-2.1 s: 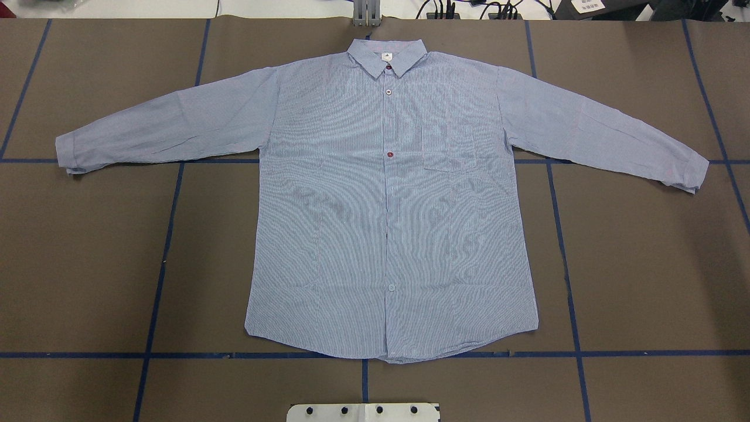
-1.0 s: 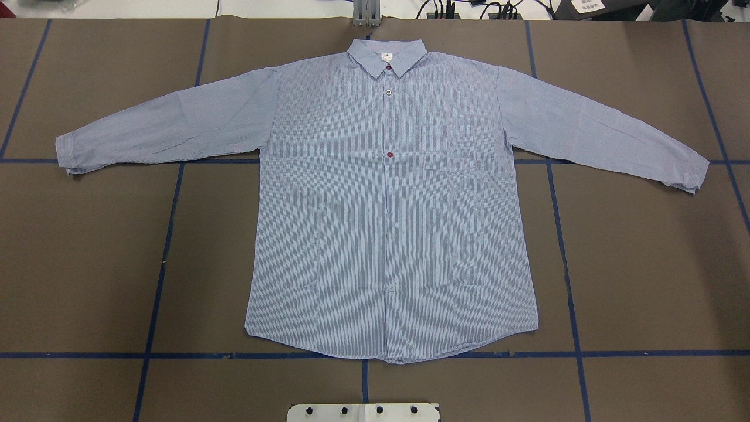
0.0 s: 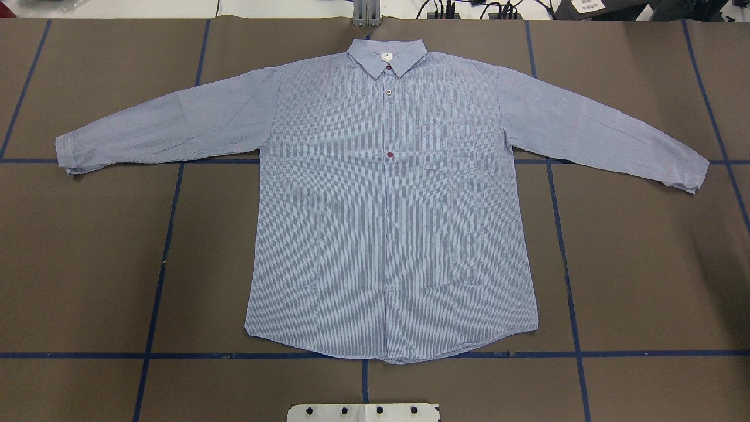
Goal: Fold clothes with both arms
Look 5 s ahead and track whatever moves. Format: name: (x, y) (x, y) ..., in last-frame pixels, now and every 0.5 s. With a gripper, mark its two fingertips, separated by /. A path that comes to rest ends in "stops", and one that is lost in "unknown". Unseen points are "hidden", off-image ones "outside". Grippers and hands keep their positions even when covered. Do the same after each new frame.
light blue striped shirt: (387, 192) (387, 192) (387, 192) (387, 192) (387, 192) (386, 192) (381, 192) (371, 193) (365, 195) (360, 198) (359, 199)
robot's right gripper: outside (699, 159)/(735, 164) (688, 169)/(718, 174) (682, 176)/(706, 179) (680, 179)/(697, 181) (681, 177)/(682, 178) (629, 124)/(629, 124) (499, 47)/(500, 47) (371, 55)/(372, 56) (311, 74)/(313, 74) (290, 83)/(302, 84)

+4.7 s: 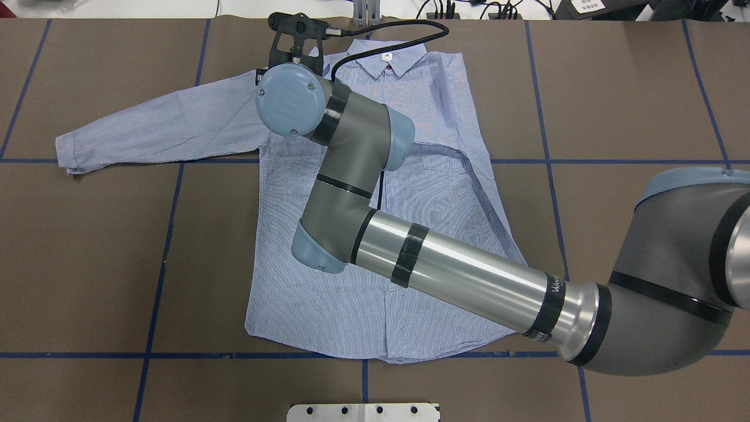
light blue striped shirt: (359, 199) (359, 199) (359, 199) (359, 199) (359, 199) (359, 199) (359, 199) (359, 199) (361, 199) (372, 201) (378, 204)
robot's left gripper: outside outside outside outside (8, 126)/(41, 130) (50, 149)/(73, 147) (54, 155)/(75, 152) (66, 157)/(77, 155) (104, 144)/(104, 144) (210, 81)/(211, 81) (317, 70)/(318, 70)
robot's right gripper: (297, 79)/(298, 79) (301, 78)/(327, 81) (388, 40)/(434, 44) (539, 13)/(589, 7) (624, 24)/(673, 14) (632, 31)/(681, 21) (633, 31)/(682, 21) (632, 31)/(681, 21) (632, 30)/(681, 20) (638, 39)/(688, 29) (644, 45)/(693, 36)

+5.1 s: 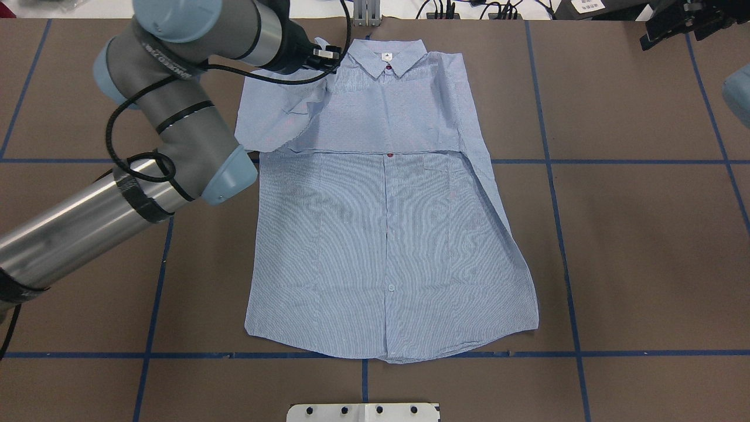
robot's left gripper: (334, 68)/(334, 68) (384, 86)/(385, 86) (419, 121)/(420, 121) (436, 131)/(437, 131) (433, 139)/(465, 139) (397, 149)/(443, 158) (311, 176)/(354, 194) (240, 210)/(283, 226) (245, 291)/(289, 294) (248, 318)/(290, 318) (246, 320)/(286, 320)
robot's right gripper: (644, 45)/(693, 36) (644, 46)/(694, 37) (644, 47)/(694, 38) (645, 48)/(694, 39) (636, 52)/(686, 45) (565, 104)/(616, 105) (514, 193)/(563, 200) (538, 271)/(583, 279) (538, 291)/(584, 300) stops

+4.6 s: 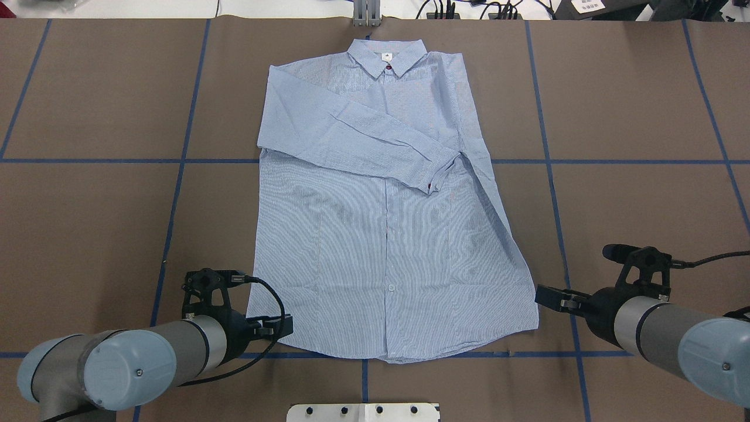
robot's left gripper: (248, 318)/(289, 318) (245, 320)/(285, 320) (242, 320)/(282, 320) (244, 321)/(281, 321) (250, 320)/(274, 320) (262, 318)/(263, 318) stops
robot's right gripper: (538, 291)/(584, 300) (539, 290)/(585, 299) (538, 291)/(584, 300) (538, 291)/(584, 300) (538, 291)/(584, 300) (538, 292)/(584, 300) (534, 297)/(579, 306) (528, 302)/(569, 313) (520, 307)/(551, 315) (514, 309)/(540, 315) (518, 311)/(541, 316)

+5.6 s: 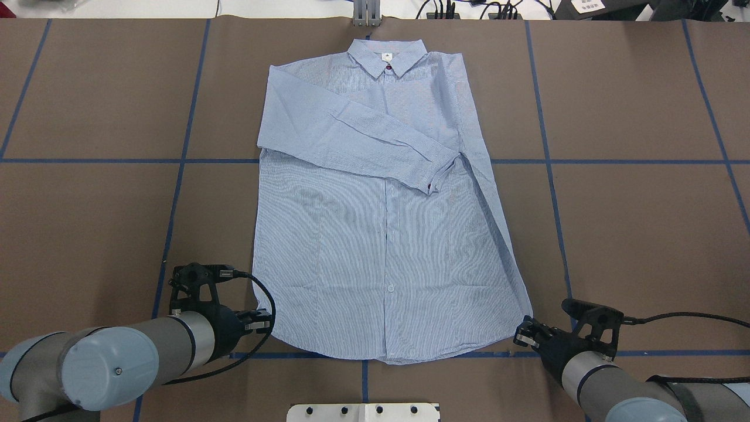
light blue striped shirt: (383, 210) (379, 225) (360, 266) (356, 228) (352, 197) (350, 185) (347, 178) (341, 167) stops
robot's left gripper: (264, 313)/(265, 313) (252, 323)/(253, 323) (194, 338)/(195, 338) (233, 281)/(234, 281) (232, 191)/(233, 191) (230, 130)/(231, 130) (228, 121)/(228, 121) (213, 104)/(214, 105) (205, 92)/(210, 94) (196, 101)/(230, 116) (199, 158)/(235, 172)
robot's right gripper: (525, 320)/(526, 320) (534, 320)/(535, 320) (552, 307)/(553, 307) (481, 231)/(481, 232) (459, 138)/(460, 139) (436, 104)/(437, 105) (437, 96)/(438, 97) (446, 86)/(446, 87) (439, 81)/(445, 84) (434, 67)/(469, 80) (438, 66)/(477, 80)

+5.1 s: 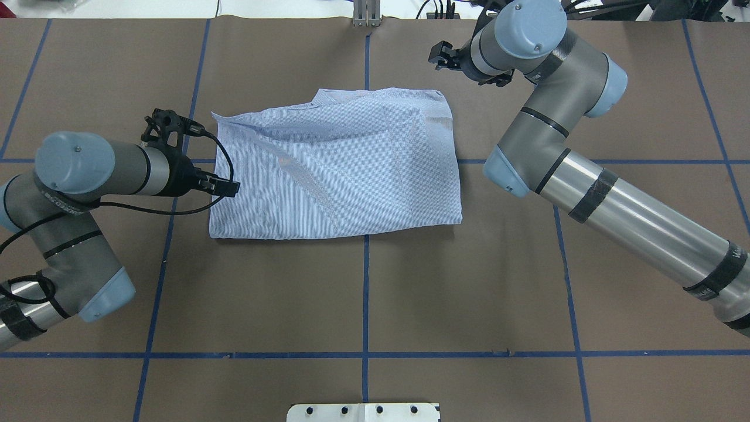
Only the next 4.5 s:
light blue striped shirt: (336, 165) (336, 165) (336, 165) (335, 165) (326, 161) (319, 148) (313, 125) (304, 113) stops
robot's left gripper: (202, 173)/(237, 186) (201, 195)/(231, 207) (222, 218)/(243, 227) (231, 222)/(231, 222) (205, 199)/(206, 199) (206, 113)/(206, 113) (222, 44)/(222, 45) (206, 18)/(227, 28) (174, 29)/(209, 44) (169, 32)/(204, 48)
robot's right gripper: (439, 67)/(478, 80) (439, 66)/(478, 79) (438, 65)/(477, 79) (437, 65)/(477, 79) (431, 67)/(470, 82) (412, 77)/(452, 93) (394, 88)/(434, 104) (391, 98)/(431, 115) (384, 127)/(421, 149) (368, 142)/(401, 166)

